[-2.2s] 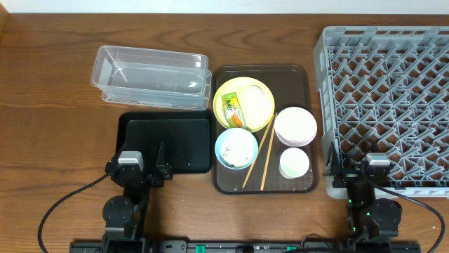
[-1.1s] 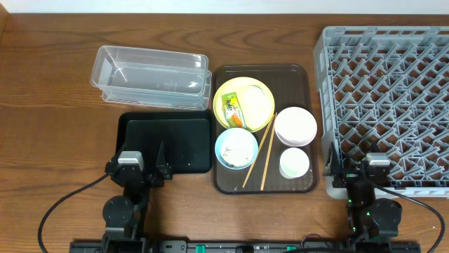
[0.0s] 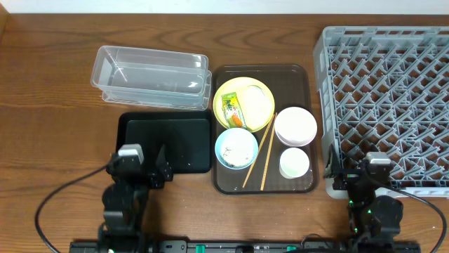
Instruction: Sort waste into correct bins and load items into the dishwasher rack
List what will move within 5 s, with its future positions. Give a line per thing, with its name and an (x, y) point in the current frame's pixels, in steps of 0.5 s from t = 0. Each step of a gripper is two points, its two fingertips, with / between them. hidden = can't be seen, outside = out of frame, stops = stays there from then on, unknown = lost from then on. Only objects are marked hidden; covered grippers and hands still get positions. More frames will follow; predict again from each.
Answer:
green and orange snack wrapper: (233, 111) (233, 111) (233, 111) (234, 111) (238, 111) (241, 112) (205, 87) (176, 69) (178, 75) (179, 81) (180, 85)
left gripper: (122, 145)/(163, 144) (123, 126)/(163, 126) (145, 108)/(183, 111) (182, 97)/(214, 104) (207, 102)/(228, 108) (233, 107)/(243, 112) (196, 86)/(204, 89) (173, 71)/(179, 74) (203, 84)/(210, 87) (233, 96)/(241, 101) (236, 99)/(244, 104)

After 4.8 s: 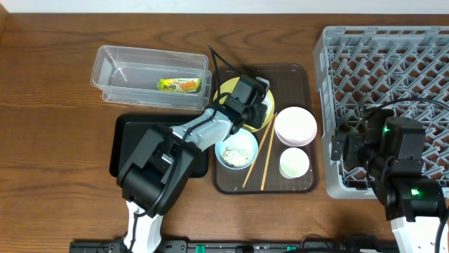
crumpled white napkin: (262, 103) hidden hidden hidden (159, 72) stops
black tray: (160, 145) (160, 145) (160, 145) (160, 144) (161, 139) (162, 134) stops
left gripper: (251, 103)/(260, 109) (213, 92)/(221, 96) (174, 81)/(182, 84) (149, 81)/(162, 84) (144, 97)/(172, 103) (141, 103)/(175, 109) (179, 114)/(208, 124) (223, 133)/(243, 145) (240, 144)/(257, 156) (245, 149)/(260, 161) (247, 151)/(259, 161)

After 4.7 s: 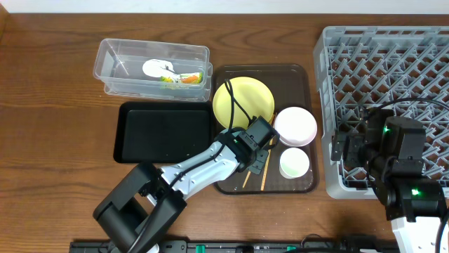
light blue bowl: (236, 148) (236, 147) (235, 146) (226, 140) (190, 127) (183, 127) (178, 127) (191, 131) (212, 136) (230, 143) (241, 150)
left gripper: (246, 150)/(260, 162) (248, 152)/(257, 160) (249, 153)/(254, 157) (241, 146)/(246, 150) (198, 120)/(200, 124) (181, 109)/(182, 113) (172, 106)/(172, 110) (189, 116)/(190, 120) (219, 132)/(223, 136) (244, 144)/(250, 149) (253, 148)/(263, 154)

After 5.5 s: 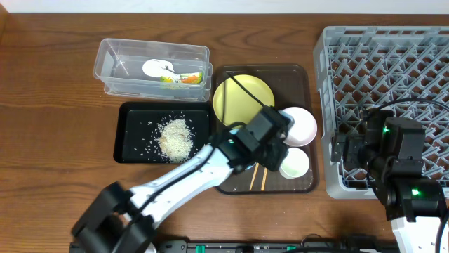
small white cup: (294, 163) (281, 149) (260, 93) (276, 107) (282, 110) (303, 107) (375, 122) (398, 149) (393, 153) (391, 153) hidden
left gripper: (261, 145)/(281, 159) (267, 140)/(274, 145) (245, 88)/(248, 95) (260, 102)/(260, 109) (261, 107)/(261, 114) (235, 106)/(236, 113) (192, 102)/(192, 116) (188, 104)/(188, 118) stops
right gripper: (335, 140)/(374, 141) (329, 138)/(366, 136) (301, 128)/(325, 114) (280, 123)/(292, 97) (275, 124)/(290, 100) (294, 119)/(313, 101) (364, 132)/(386, 113) (384, 146)/(401, 132) (364, 123)/(393, 111) (332, 109)/(363, 102) (302, 117)/(322, 113)

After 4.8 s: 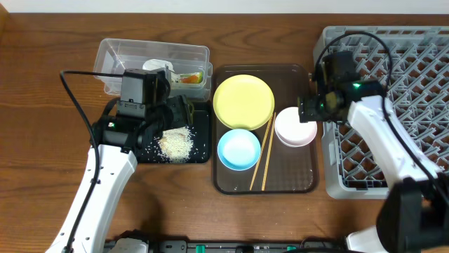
light blue bowl: (239, 150) (239, 150) (239, 150) (239, 150) (239, 150) (239, 150) (239, 150) (241, 146) (247, 130) (323, 51) (415, 34)
pale pink bowl: (295, 126) (292, 128) (318, 89) (376, 25) (378, 43) (360, 53) (347, 65) (342, 71) stops
left gripper: (188, 104)/(188, 118) (188, 104)/(188, 118) (188, 104)/(188, 118) (188, 104)/(188, 118) (188, 104)/(188, 118) (188, 104)/(188, 118) (170, 110)/(182, 121) (135, 122)/(169, 127) stops
right gripper: (302, 115)/(330, 110) (302, 119)/(310, 117) (328, 89)/(336, 87) (383, 37)/(390, 35) (377, 52)/(384, 52) (358, 60)/(366, 59) (320, 84)/(337, 79) (271, 117)/(296, 108) (265, 118)/(278, 113) (335, 57)/(343, 55) (414, 44)/(421, 45)

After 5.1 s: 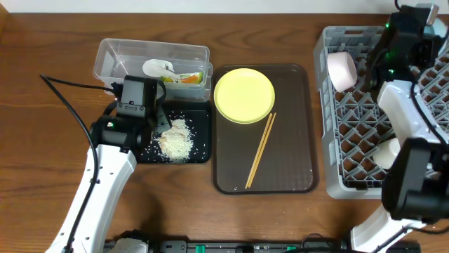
light blue bowl: (431, 35) (417, 54) (385, 63) (378, 64) stops
wooden chopstick: (262, 150) (262, 150) (262, 150) (262, 150) (262, 150) (262, 150) (263, 150) (268, 152) (296, 134) (328, 122) (340, 135)
right gripper: (428, 46)/(435, 48) (417, 58)/(423, 59) (373, 71)/(386, 61) (308, 102)/(331, 92) (266, 140)/(287, 136) (258, 152)/(277, 152) (259, 152)/(275, 152) (264, 153)/(274, 153) (292, 134)/(299, 134) (325, 116)/(332, 116) (337, 117)/(344, 117)

